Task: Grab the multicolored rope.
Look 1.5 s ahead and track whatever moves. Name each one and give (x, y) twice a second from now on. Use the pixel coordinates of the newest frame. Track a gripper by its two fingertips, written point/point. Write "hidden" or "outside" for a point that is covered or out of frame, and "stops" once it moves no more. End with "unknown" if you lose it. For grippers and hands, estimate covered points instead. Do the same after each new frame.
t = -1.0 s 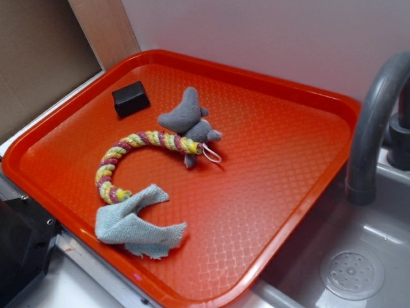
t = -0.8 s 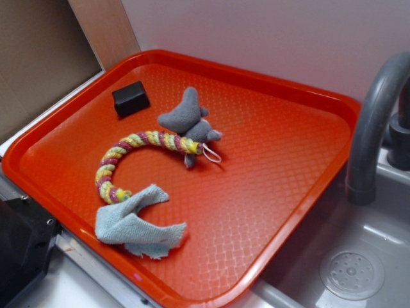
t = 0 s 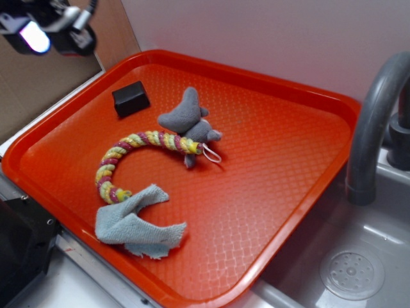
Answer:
robot's right gripper: (50, 46)/(85, 47) (93, 87)/(126, 98) (116, 128)/(143, 143) (127, 142)/(151, 156)

